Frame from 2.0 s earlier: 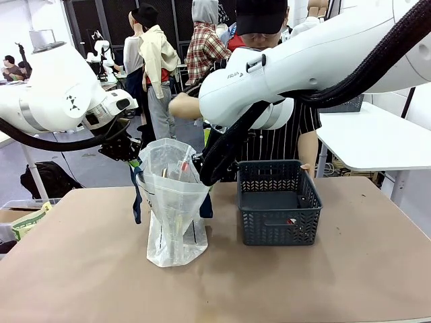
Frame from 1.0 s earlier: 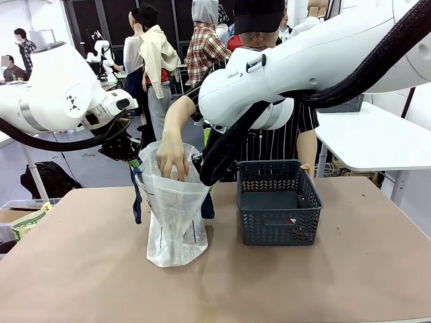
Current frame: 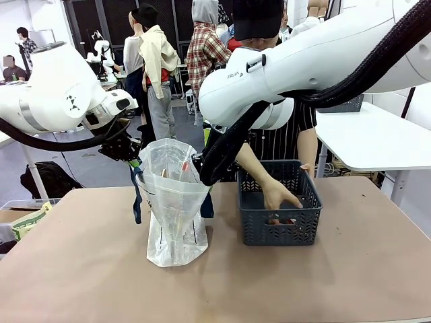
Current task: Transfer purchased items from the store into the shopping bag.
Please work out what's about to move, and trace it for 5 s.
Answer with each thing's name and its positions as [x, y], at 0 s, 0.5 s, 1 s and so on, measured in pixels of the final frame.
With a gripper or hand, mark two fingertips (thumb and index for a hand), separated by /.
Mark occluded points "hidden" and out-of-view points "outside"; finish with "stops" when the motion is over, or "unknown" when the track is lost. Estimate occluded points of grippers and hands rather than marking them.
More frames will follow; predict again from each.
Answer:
small black item with red and white label: [297, 212] [297, 212] [295, 205] [268, 165] [210, 129] [170, 162] hidden hidden hidden hidden hidden
hand on the left: [302, 207]/[289, 223] [307, 204]/[292, 222] [305, 196]/[289, 216] [273, 160]/[263, 174] [211, 128]/[204, 136] [180, 162]/[159, 170] [188, 161]/[170, 172] [250, 183]/[238, 191] [300, 203]/[294, 207] [293, 198]/[289, 203] [230, 140]/[226, 149]

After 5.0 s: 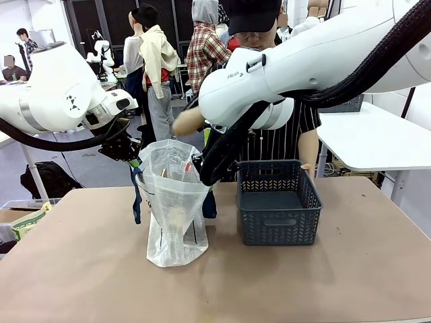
dark gray plastic basket: [278, 203] [278, 203] [278, 203] [278, 203] [279, 203] [295, 180] [323, 143] [332, 128] [351, 123] [369, 127] [384, 132]
hand on the left: [230, 140]/[226, 149] [186, 138]/[176, 141] [243, 162]/[236, 178] [244, 165]/[238, 182] [245, 168]/[239, 186] [261, 152]/[263, 168] [286, 123]/[302, 134] [306, 114]/[326, 121] [335, 112]/[354, 117] [362, 116]/[379, 122] [380, 123]/[396, 128]
hand on the right: [301, 167]/[312, 182] [301, 167]/[312, 182] [301, 167]/[312, 182] [301, 167]/[312, 182] [301, 167]/[313, 183] [299, 149]/[314, 158] [296, 118]/[317, 116] [304, 109]/[316, 105] [316, 108]/[325, 103] [332, 112]/[340, 107] [349, 116]/[358, 112]
robot's left gripper: [136, 167]/[136, 167] [136, 167]/[136, 167] [136, 167]/[136, 167] [141, 167]/[139, 167] [152, 163]/[138, 167] [161, 162]/[144, 169] [168, 161]/[153, 170] [172, 161]/[158, 171] [174, 160]/[161, 170] [175, 161]/[162, 171] [176, 164]/[165, 173]
robot's right gripper: [207, 190]/[206, 190] [207, 190]/[206, 190] [207, 190]/[206, 190] [207, 190]/[206, 190] [203, 190]/[203, 190] [197, 189]/[197, 188] [187, 186]/[186, 186] [175, 185]/[174, 185] [166, 187]/[166, 187] [164, 187]/[163, 187] [162, 186]/[161, 186]

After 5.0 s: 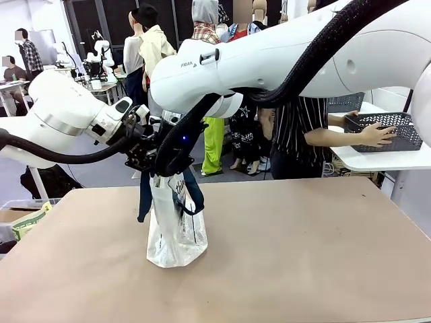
translucent white shopping bag with blue handles: [174, 208] [174, 208] [174, 208] [174, 208] [174, 208] [174, 208] [174, 207] [174, 207] [175, 206] [170, 196] [153, 180]
dark gray plastic basket: [339, 101] [339, 101] [339, 101] [339, 101] [339, 101] [340, 101] [344, 98] [351, 101] [359, 116] [360, 120] [360, 120]
hand on the left: [380, 123]/[396, 128] [380, 123]/[396, 129] [380, 123]/[396, 130] [380, 123]/[396, 132] [379, 123]/[394, 133] [378, 122]/[393, 133] [378, 122]/[393, 133] [378, 125]/[393, 135] [376, 132]/[390, 141] [368, 136]/[381, 146] [362, 139]/[372, 149]
hand on the right: [349, 116]/[358, 112] [349, 116]/[358, 112] [349, 116]/[358, 112] [348, 116]/[358, 112] [346, 106]/[353, 101] [333, 95]/[337, 91] [335, 97]/[335, 90] [346, 100]/[349, 94] [354, 109]/[356, 104] [343, 112]/[345, 107] [330, 124]/[333, 119]
robot's left gripper: [176, 164]/[165, 173] [173, 168]/[171, 170] [171, 169]/[171, 169] [171, 169]/[170, 169] [170, 169]/[170, 170] [170, 170]/[170, 170] [168, 170]/[168, 170] [167, 169]/[167, 169] [168, 170]/[168, 170] [166, 160]/[165, 160] [145, 140]/[145, 140]
robot's right gripper: [162, 186]/[161, 186] [162, 187]/[161, 187] [162, 187]/[161, 187] [163, 186]/[160, 186] [175, 181]/[155, 181] [188, 171]/[157, 169] [237, 152]/[204, 146] [352, 144]/[314, 139] [407, 163]/[363, 152] [404, 158]/[361, 148] [404, 158]/[361, 149]

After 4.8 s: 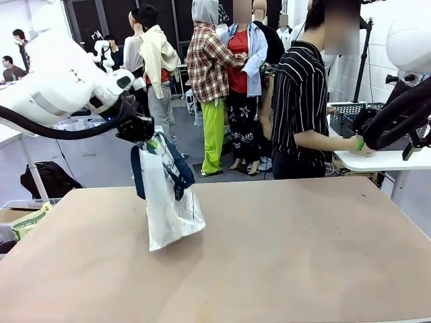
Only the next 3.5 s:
translucent white shopping bag with blue handles: [166, 190] [129, 170] [75, 174] [60, 198] [55, 203] [52, 204] stops
hand on the right: [334, 112]/[336, 108] [326, 136]/[330, 130] [326, 137]/[330, 131] [326, 137]/[330, 131] outside outside outside outside
robot's left gripper: [157, 148]/[157, 148] [118, 129]/[117, 129] [65, 126]/[64, 126] [47, 153]/[46, 153] [50, 148]/[41, 150] [67, 117]/[43, 120] [135, 119]/[106, 120] [161, 152]/[135, 153]

